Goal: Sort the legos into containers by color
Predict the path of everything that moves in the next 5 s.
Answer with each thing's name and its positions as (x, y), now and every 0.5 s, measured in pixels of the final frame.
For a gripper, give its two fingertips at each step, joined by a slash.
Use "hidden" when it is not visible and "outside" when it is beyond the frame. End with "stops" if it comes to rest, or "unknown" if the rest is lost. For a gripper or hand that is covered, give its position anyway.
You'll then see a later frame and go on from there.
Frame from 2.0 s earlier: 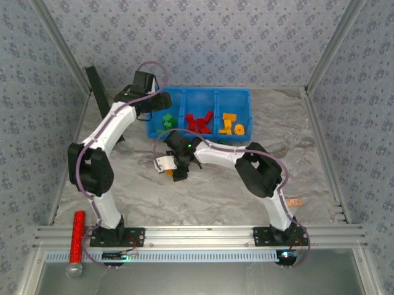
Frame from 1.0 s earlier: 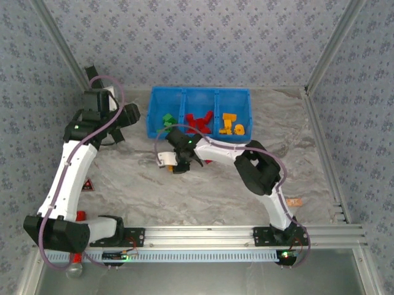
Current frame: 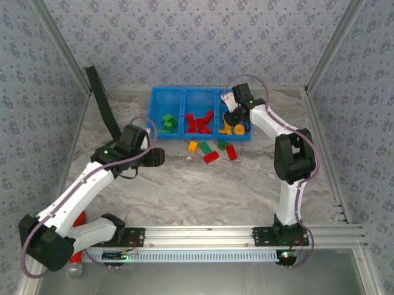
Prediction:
red lego brick: (211, 157) (211, 157) (211, 157) (211, 157) (212, 157) hidden hidden hidden hidden hidden (201, 125)
robot's left gripper: (144, 156)/(161, 156) (173, 158)/(188, 164) (197, 152)/(209, 161) (204, 157)/(215, 165) (206, 158)/(215, 164) (206, 158)/(211, 162) (200, 154)/(205, 157) (197, 118)/(202, 119) (200, 124)/(205, 125) (196, 128)/(205, 130) (189, 116)/(203, 117)
robot's right gripper: (229, 119)/(234, 116) (229, 121)/(238, 116) (230, 121)/(241, 116) (233, 120)/(245, 115) (232, 127)/(244, 123) (232, 126)/(244, 121) (229, 127)/(243, 125) (214, 153)/(227, 152) (199, 176)/(213, 173) (195, 179)/(209, 175) (190, 164)/(203, 163)

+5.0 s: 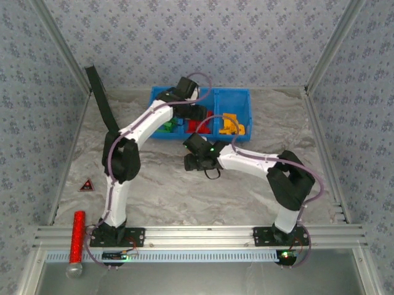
robot's left gripper: (189, 115)/(203, 116) (178, 104)/(194, 104) (165, 108)/(182, 108) (157, 116)/(175, 117) (153, 128)/(171, 128) (149, 136)/(167, 136) (163, 161)/(182, 159) (175, 162)/(194, 159) (183, 161)/(201, 157) (189, 155)/(207, 151) (192, 158)/(209, 153)
robot's right gripper: (190, 164)/(203, 163) (186, 160)/(199, 159) (187, 155)/(200, 154) (188, 150)/(199, 149) (190, 149)/(195, 149) (197, 147)/(203, 146) (240, 121)/(247, 121) (237, 113)/(243, 111) (233, 113)/(239, 111) stops

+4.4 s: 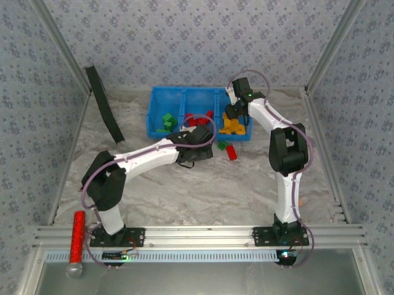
robot's left gripper: (187, 156)/(206, 152) (191, 158)/(209, 153) (195, 154)/(213, 148) (193, 152)/(209, 147) (195, 153)/(201, 151) (188, 165)/(194, 164) (173, 142)/(179, 142) (165, 115)/(171, 115) (164, 119)/(169, 118) (161, 120)/(173, 119) (154, 99)/(169, 97)
robot's right gripper: (231, 113)/(239, 111) (231, 114)/(240, 110) (235, 119)/(245, 117) (238, 128)/(248, 127) (238, 136)/(248, 136) (239, 141)/(249, 142) (236, 147)/(247, 148) (233, 156)/(245, 156) (234, 158)/(246, 157) (233, 157)/(246, 156) (229, 154)/(242, 152)

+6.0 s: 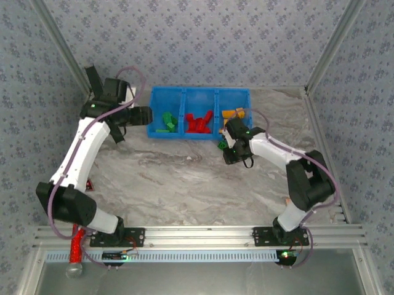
robot's left gripper: (130, 118)/(148, 117) (127, 132)/(145, 130) (130, 144)/(147, 141) (135, 153)/(154, 150) (161, 158)/(180, 159) (204, 153)/(223, 159) (215, 146)/(232, 153) (214, 146)/(230, 151) (217, 145)/(228, 148) (211, 154)/(218, 156) (180, 122)/(187, 123)
robot's right gripper: (229, 159)/(234, 158) (213, 119)/(219, 116) (197, 115)/(202, 112) (196, 116)/(203, 113) (198, 114)/(206, 109) (233, 118)/(247, 113) (252, 142)/(270, 139) (258, 147)/(277, 147) (258, 148)/(278, 148) (259, 145)/(279, 145) (257, 143)/(276, 144)

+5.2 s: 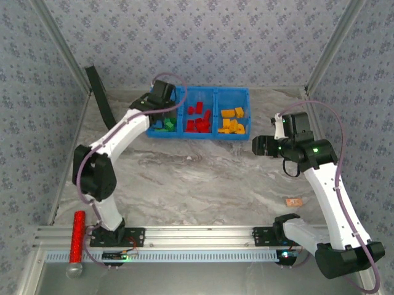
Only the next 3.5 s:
robot's left gripper: (164, 109)/(171, 109) (167, 113)/(173, 112) (155, 112)/(170, 111) (113, 114)/(138, 116) (106, 147)/(129, 145) (109, 144)/(129, 141) (112, 142)/(132, 140) (112, 142)/(132, 140)
robot's right gripper: (256, 145)/(276, 145) (253, 150)/(277, 151) (251, 152)/(275, 153) (254, 146)/(277, 148) (257, 143)/(280, 142) (266, 141)/(290, 143) (259, 145)/(280, 144) (262, 140)/(283, 140)

